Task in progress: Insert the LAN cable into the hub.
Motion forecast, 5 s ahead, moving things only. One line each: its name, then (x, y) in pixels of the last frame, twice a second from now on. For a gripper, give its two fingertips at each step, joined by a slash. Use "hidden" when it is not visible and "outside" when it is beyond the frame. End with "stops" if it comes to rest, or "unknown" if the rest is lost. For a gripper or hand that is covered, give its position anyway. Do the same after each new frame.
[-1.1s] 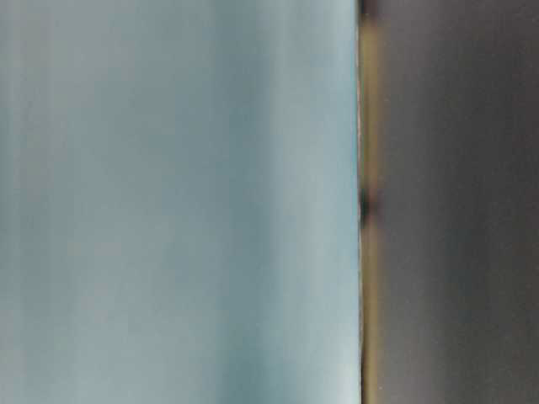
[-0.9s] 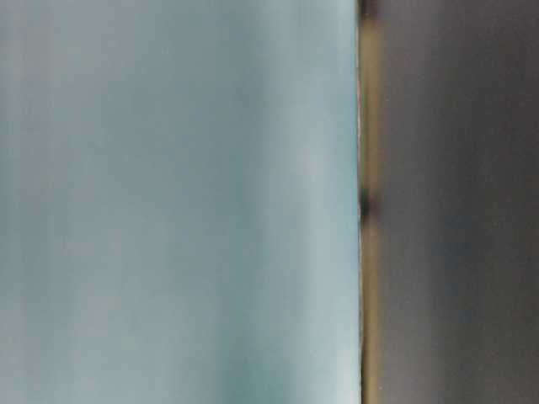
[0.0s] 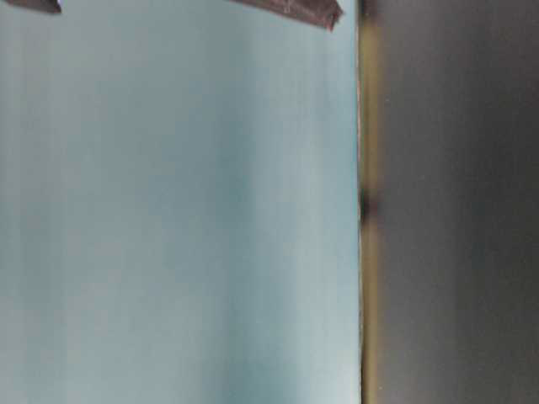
grey Anker USB hub: hidden hidden hidden hidden hidden (515, 334) (489, 350) (490, 351) (495, 352) (481, 329) (476, 319)
left gripper: outside outside outside outside outside (497, 374)/(524, 379) (466, 388)/(490, 398) (467, 388)/(490, 398) (471, 391)/(493, 402) (456, 367)/(481, 380) (449, 356)/(477, 369)
right gripper: (331, 27)/(340, 13) (342, 21)/(352, 7) (342, 20)/(352, 6) (342, 21)/(353, 6) (358, 34)/(371, 16) (415, 69)/(434, 43) (522, 107)/(537, 81) (537, 119)/(537, 85) outside (536, 189)/(537, 174) (527, 196)/(533, 179)

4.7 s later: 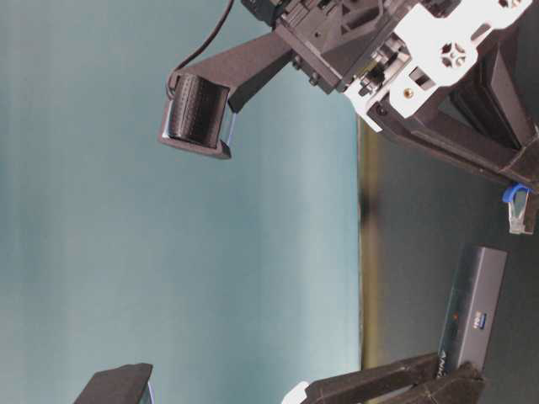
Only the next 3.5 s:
grey Anker USB hub: (472, 315) (478, 322) (480, 324) (487, 315) (491, 314) (495, 306) (500, 297) (504, 290)
blue LAN cable: (522, 201) (512, 195) (515, 194) (513, 193) (518, 205) (522, 209) stops
left gripper: (446, 353)/(473, 367) (451, 359)/(479, 371) (453, 361)/(480, 373) (459, 353)/(488, 365) (463, 352)/(491, 364) (467, 344)/(495, 356) (471, 333)/(500, 346) (475, 325)/(504, 339)
right gripper: (536, 189)/(537, 174) (521, 201)/(529, 183) (524, 198)/(531, 180) (522, 200)/(529, 182) (530, 204)/(535, 185) (534, 201)/(537, 184) stops

